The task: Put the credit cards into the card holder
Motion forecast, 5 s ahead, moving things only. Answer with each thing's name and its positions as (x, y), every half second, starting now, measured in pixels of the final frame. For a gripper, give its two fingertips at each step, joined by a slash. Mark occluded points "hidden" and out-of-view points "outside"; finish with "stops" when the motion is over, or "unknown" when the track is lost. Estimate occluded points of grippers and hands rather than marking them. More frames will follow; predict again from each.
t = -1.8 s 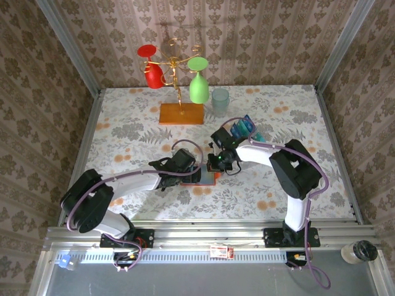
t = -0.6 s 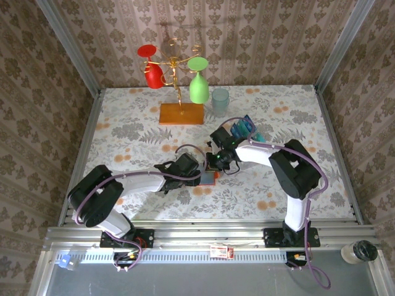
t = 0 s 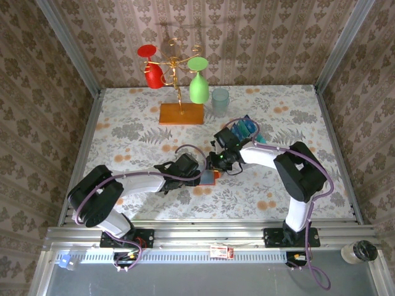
robot's left gripper: (180, 174)/(196, 176) (180, 174)/(196, 176) (177, 170)/(196, 171) (154, 168)/(173, 166) (153, 168)/(171, 166) (155, 170)/(173, 167) (162, 171)/(182, 169) stops
robot's right gripper: (206, 168)/(210, 169) (203, 169)/(207, 170) (196, 166)/(205, 168) (177, 164)/(188, 165) (177, 170)/(188, 172) (181, 158)/(191, 160) (225, 140)/(236, 141) (252, 141)/(259, 140) (254, 144)/(258, 143) (252, 146)/(255, 145) (253, 146)/(255, 146)

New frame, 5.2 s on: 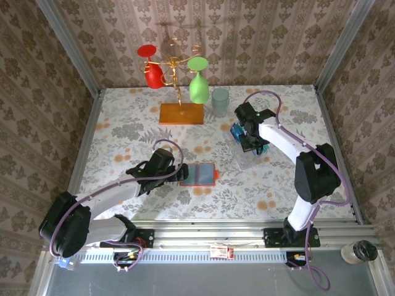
blue credit card: (236, 133) (236, 133) (207, 163) (195, 168) (195, 170) (206, 168) (204, 163) (199, 164) (198, 167) stops
robot's right gripper: (253, 146)/(253, 146) (244, 135)/(244, 135) (210, 162)/(210, 162) (198, 167)/(198, 167) (197, 166)/(197, 166) (210, 164)/(210, 164) (207, 163)/(207, 163) (203, 163)/(203, 163) (202, 166)/(202, 166) (202, 167)/(202, 167) (201, 170)/(201, 170)

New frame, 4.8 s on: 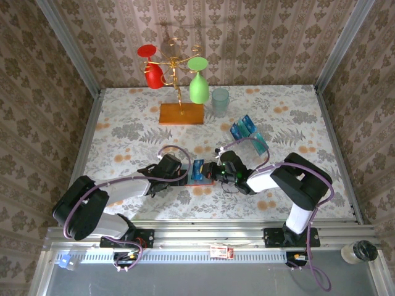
blue credit card: (197, 170) (199, 169) (200, 166) (200, 161) (200, 163) (199, 166) (197, 171) (198, 172) (197, 175) stops
robot's right gripper: (201, 169)/(201, 169) (204, 171)/(204, 171) (205, 164)/(205, 164) (203, 160)/(203, 160) (204, 162)/(204, 162) (203, 166)/(203, 166) (202, 170)/(202, 170) (202, 172)/(202, 172) (202, 174)/(202, 174) stops

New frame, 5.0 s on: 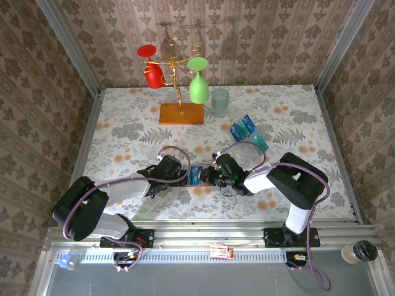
blue credit card: (195, 175) (194, 176) (195, 176) (194, 176) (194, 176) (193, 176) (191, 175) (188, 175) stops
robot's left gripper: (161, 174)/(182, 175) (157, 176)/(178, 176) (155, 177)/(176, 176) (156, 176)/(177, 175) (157, 175)/(178, 175) (157, 175)/(178, 174) (157, 175)/(178, 174) (155, 176)/(177, 175) (149, 178)/(170, 175) stops
robot's right gripper: (200, 176)/(200, 176) (199, 176)/(199, 176) (200, 177)/(200, 177) (200, 176)/(200, 176) (196, 175)/(198, 176) (202, 174)/(205, 175) (197, 177)/(199, 177) (191, 175)/(193, 175) (194, 172)/(196, 172) (195, 176)/(196, 176) (190, 177)/(191, 177)

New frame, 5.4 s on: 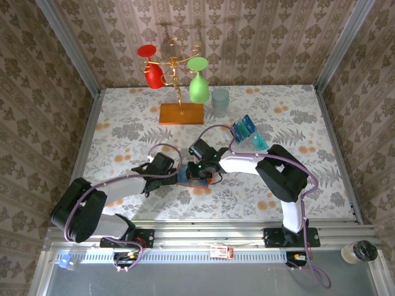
robot's left gripper: (150, 177)/(171, 175) (152, 176)/(173, 175) (155, 172)/(176, 170) (159, 171)/(179, 170) (168, 170)/(187, 169) (171, 170)/(190, 168) (172, 169)/(192, 168) (160, 174)/(181, 172) (149, 182)/(170, 180) stops
robot's right gripper: (189, 177)/(189, 177) (193, 171)/(198, 171) (208, 175)/(219, 176) (215, 169)/(215, 169) (216, 172)/(216, 172) (214, 171)/(214, 171) (212, 172)/(216, 172) (205, 166)/(205, 167) (194, 177)/(194, 177) (191, 176)/(191, 176) (189, 177)/(189, 177)

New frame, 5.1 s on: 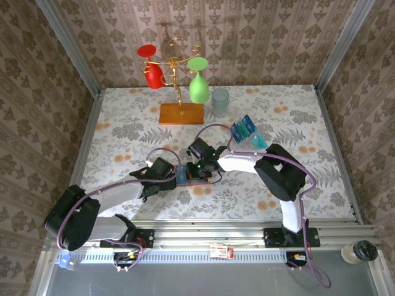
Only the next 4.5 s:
red card holder: (191, 175) (190, 175) (190, 175) (190, 175) (189, 175) (189, 175) (189, 174) (195, 172) (199, 173) (201, 173)
robot's left gripper: (148, 182)/(170, 180) (149, 182)/(170, 180) (150, 180)/(171, 177) (160, 167)/(180, 164) (171, 166)/(189, 162) (169, 168)/(187, 164) (171, 168)/(190, 165) (187, 161)/(204, 159) (197, 163)/(214, 160) (201, 169)/(219, 166)
robot's right gripper: (188, 178)/(188, 178) (186, 178)/(186, 178) (191, 162)/(199, 161) (207, 170)/(214, 169) (211, 170)/(211, 170) (210, 170)/(210, 170) (209, 170)/(209, 170) (210, 170)/(210, 170) (218, 160)/(225, 161) (227, 164)/(234, 165)

